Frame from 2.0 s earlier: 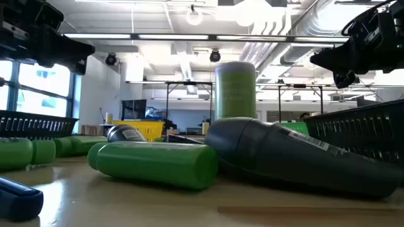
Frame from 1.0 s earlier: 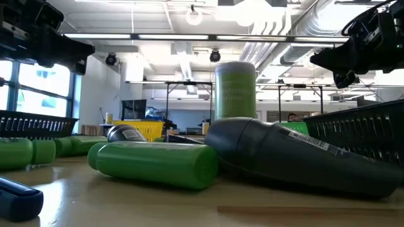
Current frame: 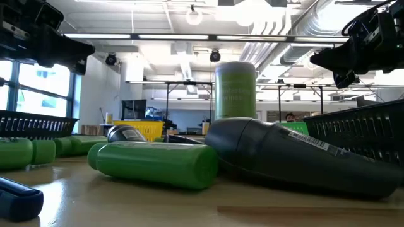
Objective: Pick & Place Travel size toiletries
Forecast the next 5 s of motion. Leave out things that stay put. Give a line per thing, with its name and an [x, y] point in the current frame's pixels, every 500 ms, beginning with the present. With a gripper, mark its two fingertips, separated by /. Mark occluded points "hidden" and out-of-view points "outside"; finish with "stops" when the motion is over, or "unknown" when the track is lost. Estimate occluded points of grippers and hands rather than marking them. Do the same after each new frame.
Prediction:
robot's left gripper: [93, 51]/[92, 51] [93, 51]/[92, 51] [93, 51]/[92, 51] [93, 51]/[92, 51] [93, 51]/[92, 51] [93, 51]/[92, 50] [93, 50]/[92, 50] [96, 53]/[95, 52] [96, 53]/[96, 53] [99, 56]/[99, 56] [100, 56]/[100, 56]
robot's right gripper: [311, 63]/[311, 63] [311, 63]/[311, 63] [311, 63]/[311, 63] [311, 63]/[311, 63] [311, 63]/[311, 63] [311, 61]/[311, 61] [311, 59]/[311, 59] [311, 59]/[311, 59] [312, 59]/[312, 59] [311, 59]/[311, 59] [311, 55]/[311, 55]

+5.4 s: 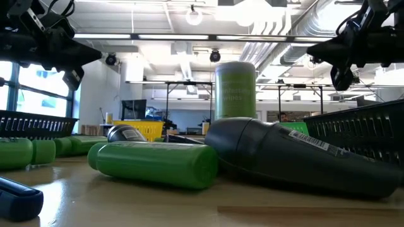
robot's right gripper: [306, 51]/[306, 51] [298, 44]/[298, 44] [285, 24]/[285, 24] [260, 18]/[260, 18] [229, 4]/[229, 4] [218, 21]/[218, 21] [225, 42]/[225, 42] [260, 52]/[260, 52] [290, 97]/[290, 97] [315, 117]/[315, 117] [334, 124]/[334, 124]

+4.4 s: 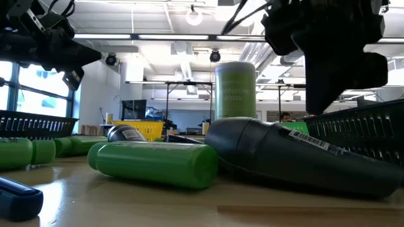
black plastic basket: [365, 139] [371, 139] [377, 139] stops
robot's right gripper: [313, 113]/[313, 113] [325, 122]/[325, 122] [354, 125]/[354, 125] [304, 86]/[304, 86] [286, 74]/[286, 74] [266, 77]/[266, 77] [261, 77]/[258, 84] [273, 81]/[254, 93] [293, 140]/[267, 137] [299, 158]/[272, 152] [299, 171]/[274, 165]

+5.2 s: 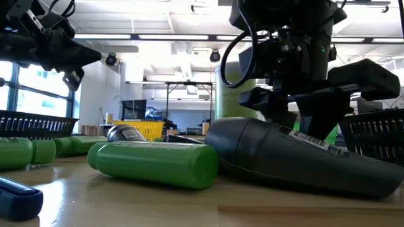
blue travel toothbrush: hidden hidden hidden [289, 125] [274, 91] [250, 35] [253, 16] [257, 10] [277, 7] [320, 35] [362, 64]
robot's right gripper: [295, 168]/[275, 163] [289, 167]/[279, 164] [289, 163]/[285, 162] [283, 147]/[280, 147] [250, 86]/[249, 86] [245, 32]/[246, 34] [247, 12]/[248, 14] [247, 10]/[249, 13] [275, 2]/[277, 5] [328, 11]/[330, 15] [376, 67]/[379, 69]

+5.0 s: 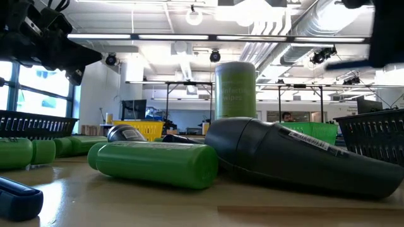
blue travel toothbrush: [362, 64] [398, 98] [394, 102] hidden hidden hidden hidden hidden hidden hidden hidden
robot's right gripper: [376, 67]/[379, 69] outside outside outside outside outside [314, 18]/[316, 23] [250, 18]/[252, 23] [222, 19]/[224, 23] [217, 33]/[218, 35] [213, 43]/[214, 45]

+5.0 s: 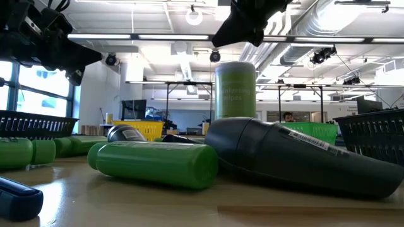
robot's right gripper: [213, 43]/[214, 45] [209, 50]/[210, 51] [204, 55]/[209, 61] [200, 58]/[205, 70] [186, 79]/[192, 89] [178, 107]/[185, 113] [179, 118]/[184, 123] [184, 144]/[188, 145] [191, 150]/[195, 149] stops

